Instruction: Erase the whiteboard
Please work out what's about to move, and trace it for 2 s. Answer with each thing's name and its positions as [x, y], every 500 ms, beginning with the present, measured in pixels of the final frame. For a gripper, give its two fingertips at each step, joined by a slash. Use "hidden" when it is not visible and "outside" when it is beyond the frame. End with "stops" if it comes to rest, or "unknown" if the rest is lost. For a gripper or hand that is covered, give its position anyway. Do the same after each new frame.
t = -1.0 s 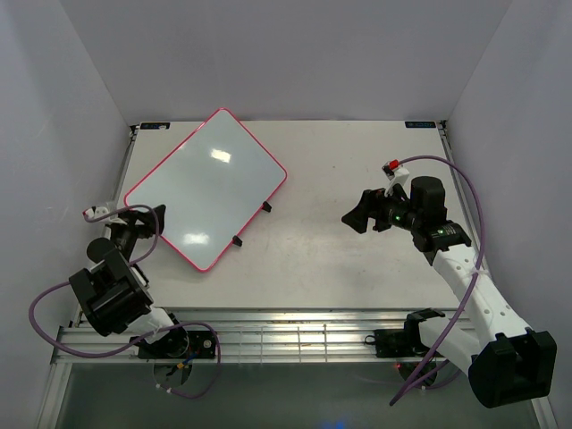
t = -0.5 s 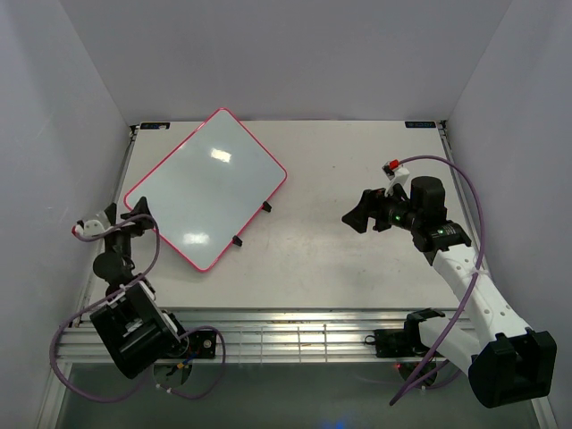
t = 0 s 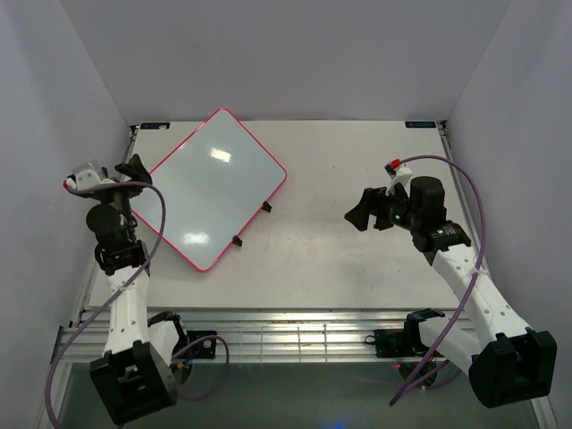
robot's left gripper: [106, 167]/[136, 155] [146, 188]/[180, 184] [149, 215]/[184, 213] [141, 213]/[177, 209] [144, 213]/[179, 209]
robot's right gripper: [346, 214]/[368, 209] [367, 205]/[396, 200] [403, 225]/[437, 224] [412, 227]/[448, 226] [410, 226]/[446, 225]

